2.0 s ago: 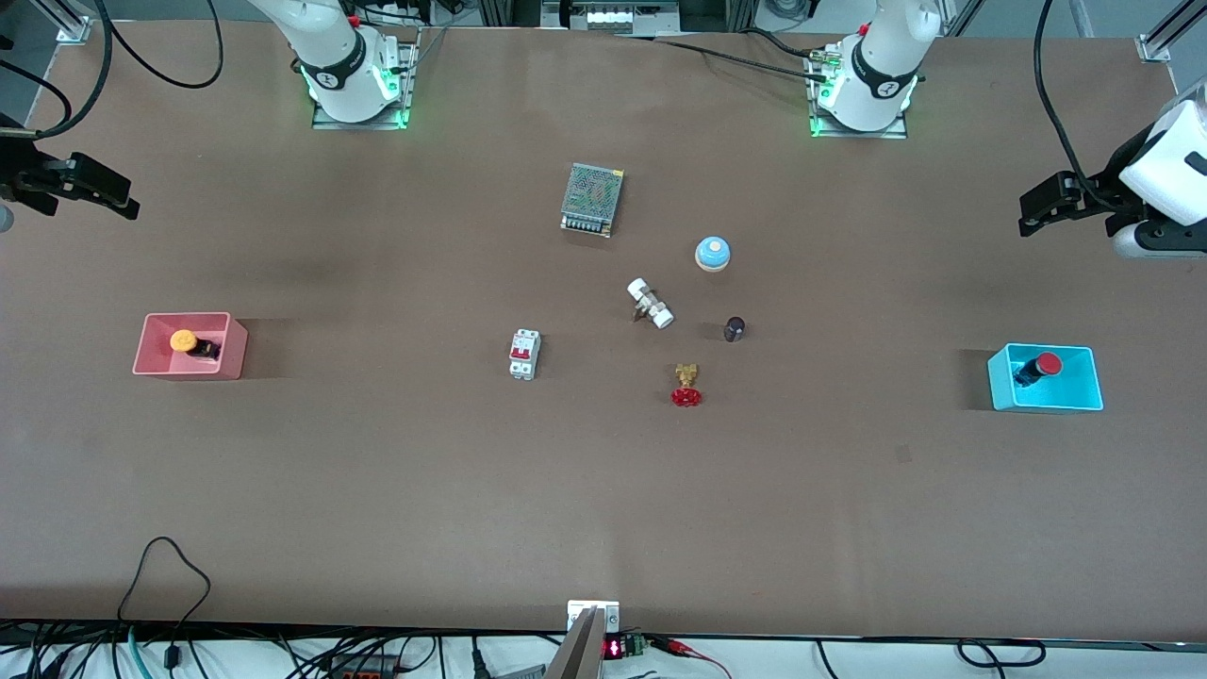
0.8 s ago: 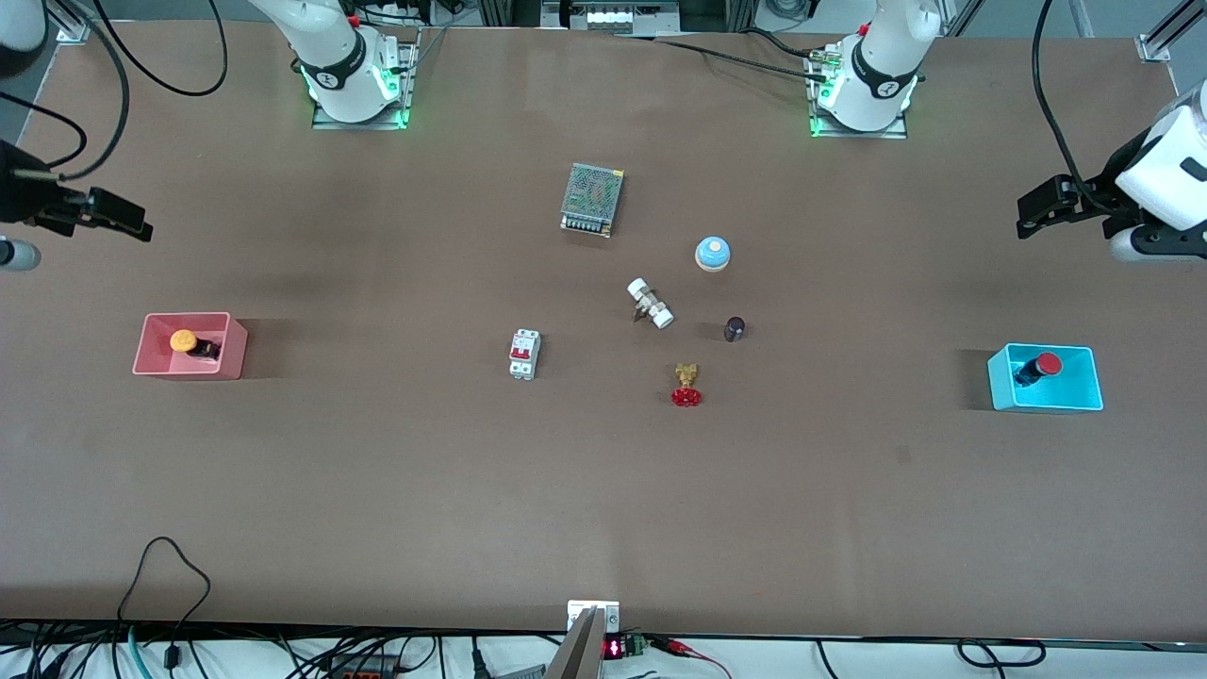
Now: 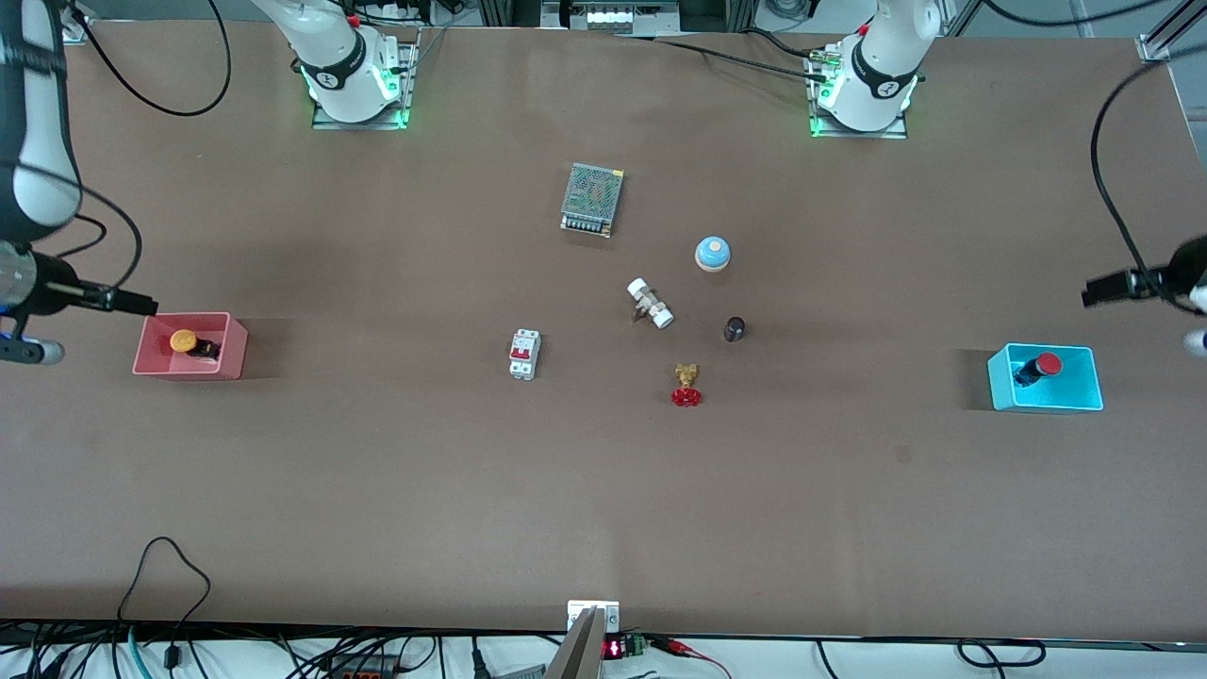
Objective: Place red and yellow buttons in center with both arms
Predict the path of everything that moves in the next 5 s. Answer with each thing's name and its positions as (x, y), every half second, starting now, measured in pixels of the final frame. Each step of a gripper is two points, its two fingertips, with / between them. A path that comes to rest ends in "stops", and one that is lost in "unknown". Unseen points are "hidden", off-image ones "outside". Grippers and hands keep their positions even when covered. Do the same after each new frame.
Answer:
yellow push button: (192, 343) (192, 343) (192, 343) (192, 343) (192, 343) (192, 343) (192, 343) (192, 343) (191, 343) (224, 348) (263, 353)
red push button: (1039, 368) (1039, 368) (1039, 368) (1039, 368) (1039, 368) (1039, 368) (1039, 368) (1077, 362) (1041, 359) (951, 366) (857, 373)
robot's left gripper: (1086, 299)/(1157, 293) (1076, 368)/(1141, 371) (1035, 378)/(1093, 381) (1023, 368)/(1077, 371) (1020, 368)/(1062, 371) (1023, 369)/(1052, 372) (1027, 373)/(1050, 375) (1066, 361)/(1092, 363) (1035, 356)/(1061, 363) (906, 358)/(931, 358) (845, 375)/(866, 368)
robot's right gripper: (91, 297)/(151, 308) (113, 329)/(168, 332) (132, 333)/(185, 334) (147, 338)/(198, 337) (153, 341)/(202, 338) (160, 340)/(202, 338) (165, 339)/(202, 337) (175, 339)/(196, 338) (175, 339)/(195, 338) (117, 328)/(142, 325) (239, 341)/(262, 342)

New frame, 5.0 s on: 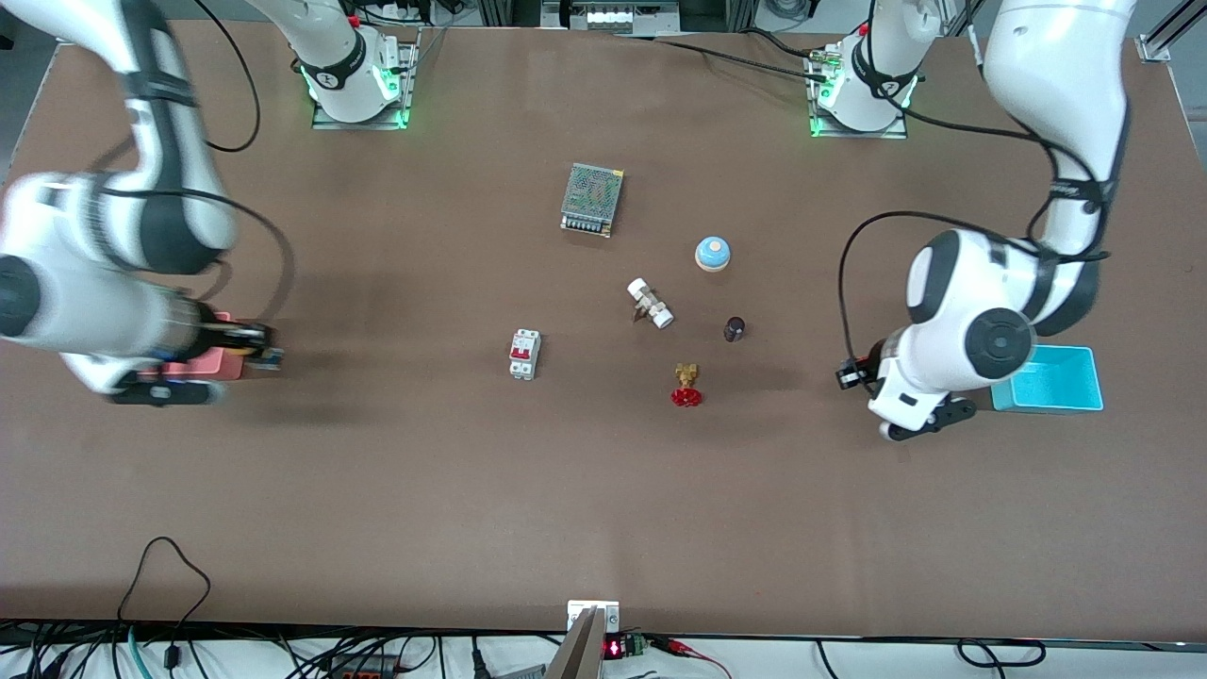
yellow push button: (260, 353) (358, 356) (403, 360) (416, 360) (429, 360) stops
red push button: (858, 373) (798, 360) (790, 357) stops
robot's left gripper: (846, 374)/(867, 367) (781, 363)/(800, 352) (779, 361)/(796, 349) (771, 368)/(808, 341) (796, 369)/(841, 344) (844, 370)/(901, 360) (909, 347)/(977, 347) (1014, 307)/(1088, 318) (1038, 261)/(1116, 271) (1022, 238)/(1102, 249) (1020, 239)/(1100, 251)
robot's right gripper: (235, 341)/(258, 342) (347, 347)/(368, 351) (389, 350)/(408, 355) (420, 349)/(438, 356) (420, 350)/(446, 361) (392, 362)/(440, 384) (293, 344)/(345, 369) (176, 334)/(238, 350) (27, 274)/(102, 280) (55, 254)/(127, 258) (65, 221)/(136, 225)

